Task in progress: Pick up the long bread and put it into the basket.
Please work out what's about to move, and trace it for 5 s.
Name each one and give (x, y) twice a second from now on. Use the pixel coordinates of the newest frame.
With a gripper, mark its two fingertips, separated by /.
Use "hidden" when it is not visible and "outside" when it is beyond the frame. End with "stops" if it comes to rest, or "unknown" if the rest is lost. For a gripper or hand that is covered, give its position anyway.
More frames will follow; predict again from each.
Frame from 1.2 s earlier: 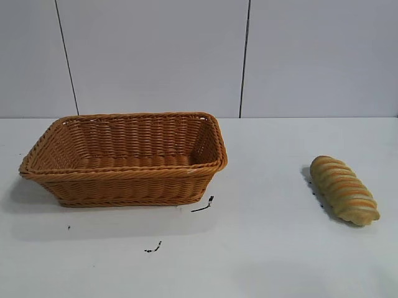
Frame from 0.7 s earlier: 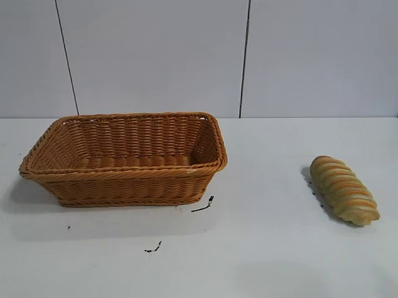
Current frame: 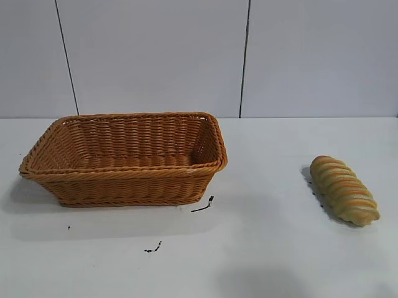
long ridged bread: (344, 190) (344, 190) (344, 190) (344, 190) (344, 190) (344, 190) (344, 190) (346, 187) (354, 151) (323, 89) (218, 66)
black robot gripper: outside outside outside outside (323, 176)/(380, 174) (317, 184)/(373, 182) (317, 188)/(367, 186) (326, 184)/(361, 180) (341, 147)/(362, 143) (310, 86)/(331, 82) (207, 65)/(224, 57)

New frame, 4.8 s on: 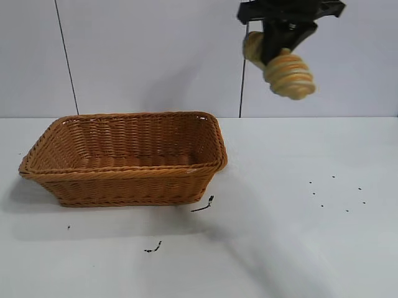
long ridged bread: (279, 65) (171, 76) (134, 124) (120, 147) (116, 161) (115, 165) stops
black robot gripper: (266, 64)/(287, 58) (161, 78)/(175, 69) (129, 134)/(140, 125) (116, 155)/(126, 147) (108, 150)/(126, 140) (118, 98)/(158, 89) (176, 70)/(227, 63) (268, 70)/(317, 67) (307, 66)/(359, 64) (328, 50)/(387, 48) outside

